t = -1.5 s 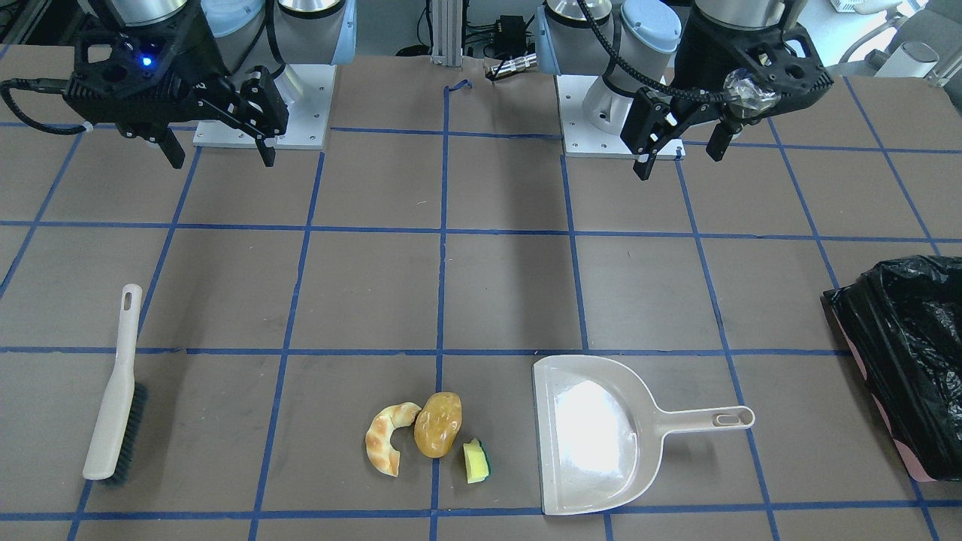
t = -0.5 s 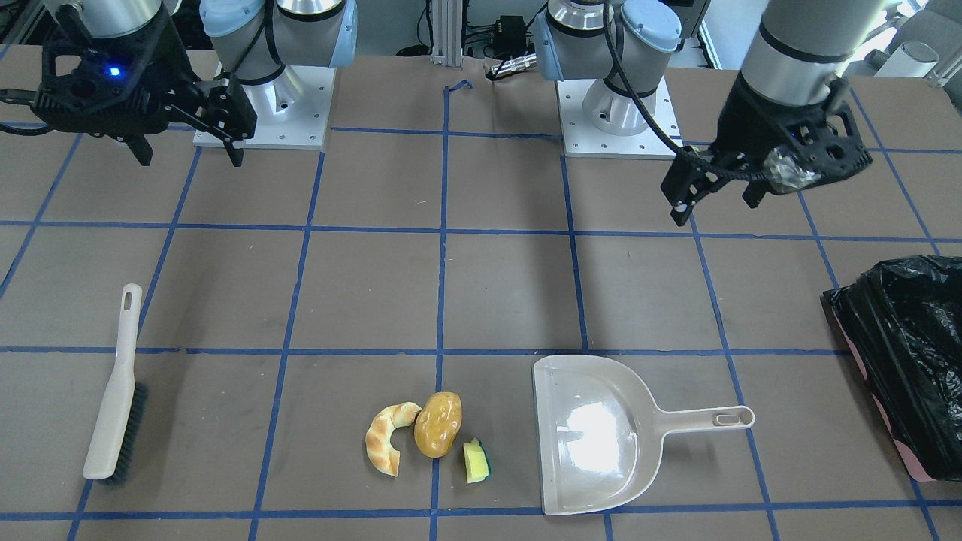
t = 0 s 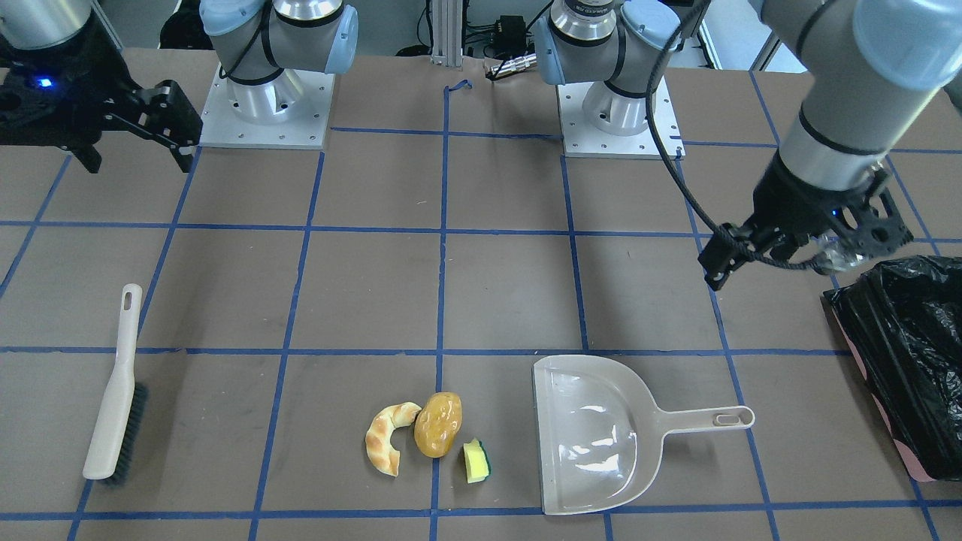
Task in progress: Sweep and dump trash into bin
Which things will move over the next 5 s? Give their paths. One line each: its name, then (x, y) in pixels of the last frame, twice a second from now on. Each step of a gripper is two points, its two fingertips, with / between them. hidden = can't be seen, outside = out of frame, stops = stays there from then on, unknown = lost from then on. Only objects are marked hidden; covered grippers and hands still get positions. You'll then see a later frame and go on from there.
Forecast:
white hand brush: (117, 395) (117, 395) (117, 395) (117, 395) (117, 395) (126, 398) (140, 403) (155, 408) (207, 417) (286, 428) (325, 428)
robot's left gripper: (778, 320)/(729, 353) (772, 413)/(741, 460) (757, 438)/(736, 493) (737, 420)/(716, 475) (727, 423)/(737, 489) (705, 421)/(730, 484) (701, 406)/(725, 468) (706, 399)/(728, 460) (704, 398)/(724, 455) (698, 412)/(710, 447) (695, 418)/(703, 440)
robot's right gripper: (139, 191)/(54, 196) (113, 259)/(37, 268) (135, 313)/(69, 322) (152, 324)/(92, 333) (154, 325)/(101, 332) (151, 324)/(115, 329) (136, 323)/(119, 325) (154, 334)/(137, 335) (233, 340)/(216, 340) (304, 355)/(287, 355) (347, 360)/(331, 360)

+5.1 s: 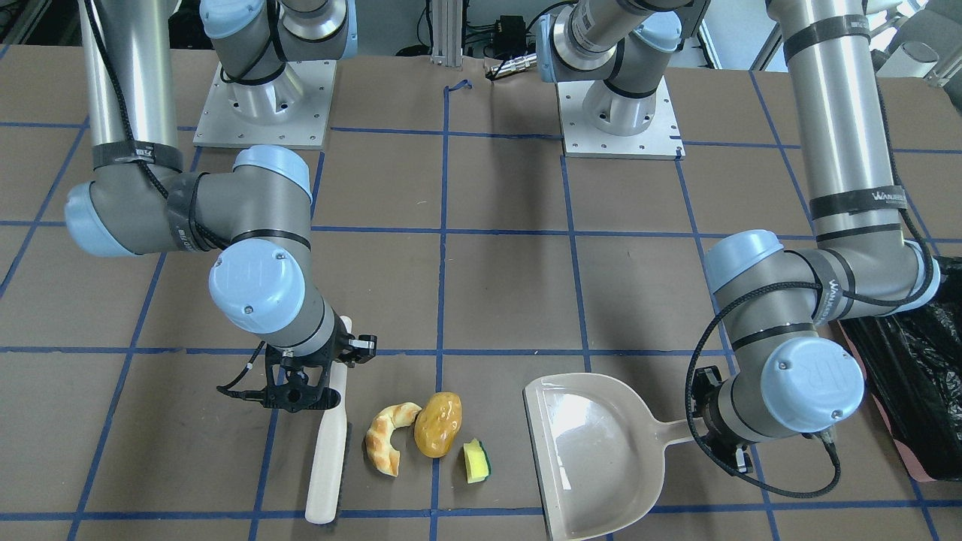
white hand brush: (331, 428) (360, 429) (390, 429) (432, 434) (485, 441) (517, 428) (546, 412) (545, 395) (471, 384) (335, 393) (198, 401)
white dustpan: (615, 451) (614, 445) (612, 440) (612, 436) (612, 435) (612, 434) (612, 434) (612, 434) (624, 426) (663, 403) (701, 380)
curved croissant: (388, 437) (408, 435) (429, 432) (465, 433) (514, 437) (535, 428) (552, 418) (564, 412) (580, 404) (617, 380) (655, 356)
golden-brown potato: (437, 424) (454, 422) (470, 420) (499, 417) (538, 414) (566, 412) (592, 410) (608, 409) (623, 402) (664, 382) (704, 361)
yellow-green sponge: (476, 461) (481, 462) (485, 463) (511, 464) (557, 466) (574, 464) (588, 461) (596, 459) (607, 452) (646, 431) (685, 409)
robot's left gripper: (695, 418)/(702, 440) (694, 411)/(700, 433) (693, 409)/(699, 432) (693, 408)/(699, 430) (692, 406)/(698, 429) (691, 406)/(697, 428) (691, 406)/(697, 428) (692, 407)/(697, 429) (694, 404)/(698, 427) (701, 400)/(705, 423) (781, 375)/(785, 399)
robot's right gripper: (351, 359)/(335, 359) (369, 353)/(353, 352) (404, 350)/(388, 348) (460, 361)/(444, 358) (508, 367)/(493, 364) (555, 351)/(539, 348) (594, 341)/(578, 339) (580, 311)/(564, 308) (526, 302)/(509, 296) (392, 312)/(374, 308) (236, 321)/(217, 319)

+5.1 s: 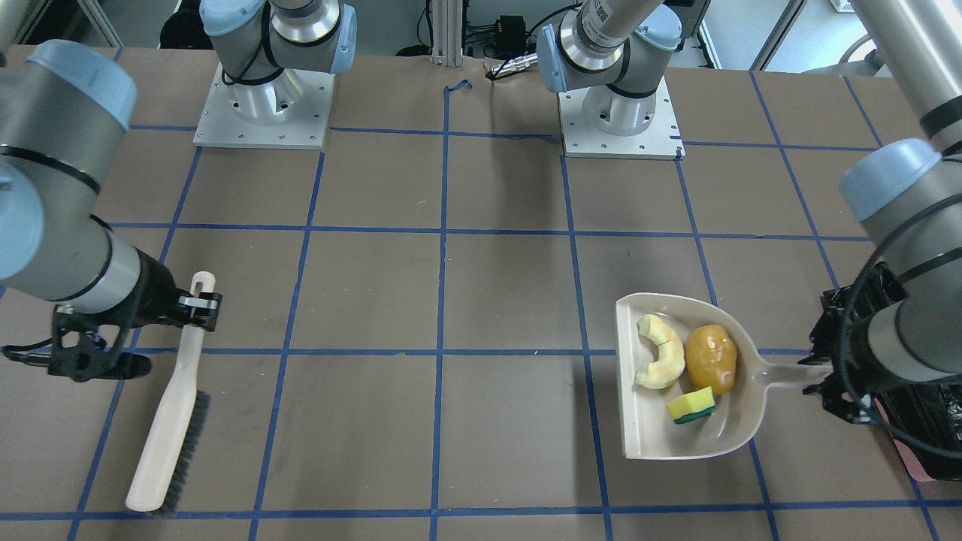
white hand brush: (176, 403) (141, 413) (110, 422) (112, 414) (115, 407) (117, 403) stops
white dustpan: (708, 376) (839, 308) (959, 246) hidden hidden hidden hidden hidden hidden (953, 283) (855, 317)
curved croissant: (661, 352) (797, 288) (923, 230) hidden hidden (932, 367) (932, 366) (931, 365) (930, 365) (930, 365) hidden
golden-brown potato: (711, 358) (841, 292) (960, 231) hidden hidden hidden hidden hidden hidden hidden hidden
yellow-green sponge: (691, 406) (825, 338) (948, 275) hidden hidden hidden hidden (956, 397) stops
robot's left gripper: (803, 369)/(807, 393) outside outside outside outside outside outside outside outside outside outside
robot's right gripper: (214, 323)/(195, 322) (154, 341)/(136, 340) (144, 347)/(128, 346) (146, 337)/(129, 337) (147, 336)/(130, 335) (142, 334)/(124, 333) (148, 336)/(112, 335) (146, 326)/(83, 324) (107, 281)/(31, 278) (119, 261)/(38, 250) (149, 216)/(66, 204)

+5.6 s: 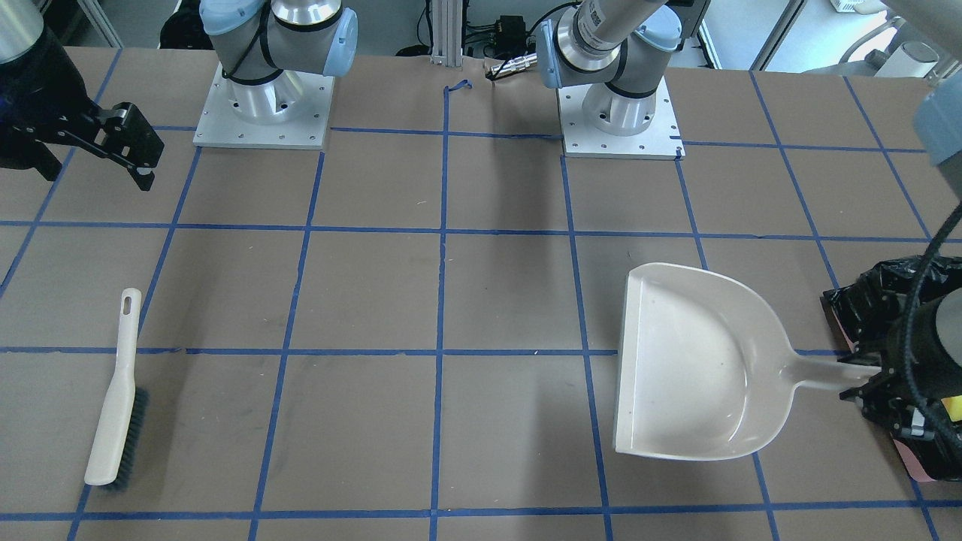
white dustpan: (723, 364) (677, 419) (644, 451) (632, 439) (626, 431) stops
robot's left gripper: (835, 373)/(839, 402) (761, 425)/(770, 451) (729, 415)/(737, 438) (718, 417)/(726, 440) (710, 413)/(714, 435) (735, 399)/(739, 450) (777, 338)/(783, 411) (807, 243)/(817, 323) (820, 221)/(818, 299) (842, 244)/(807, 309) (787, 294)/(733, 339)
robot's right gripper: (142, 187)/(55, 176) (157, 183)/(69, 174) (209, 167)/(122, 165) (240, 161)/(159, 166) (252, 172)/(174, 176) (250, 171)/(172, 176) (249, 172)/(172, 176) (249, 175)/(172, 179) (239, 186)/(162, 184) stops

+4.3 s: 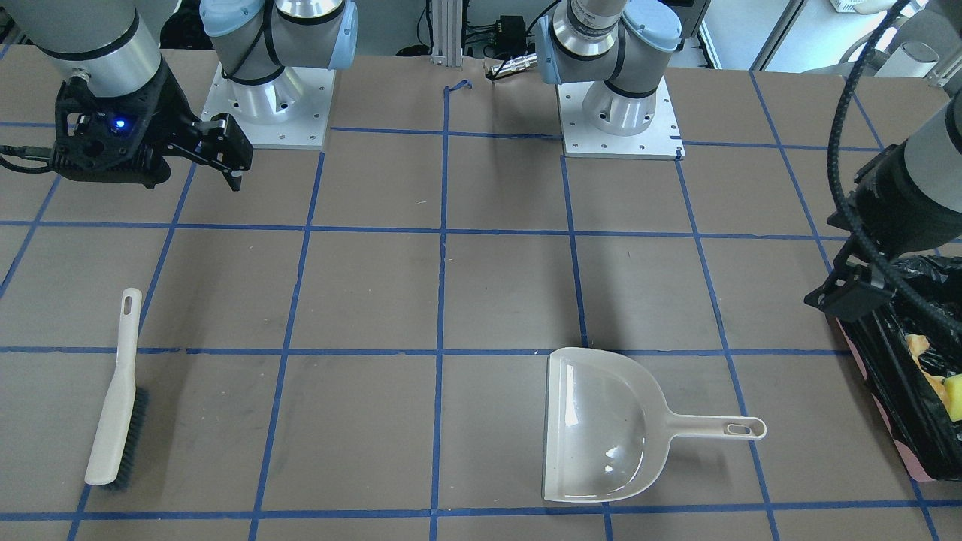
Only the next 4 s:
robot's left gripper: (834, 228)/(815, 301) (828, 281)/(779, 334) (738, 280)/(680, 318) (661, 259)/(607, 284) (669, 241)/(606, 259) (669, 234)/(604, 248) (675, 196)/(611, 212) (671, 194)/(603, 195) (663, 204)/(597, 205)

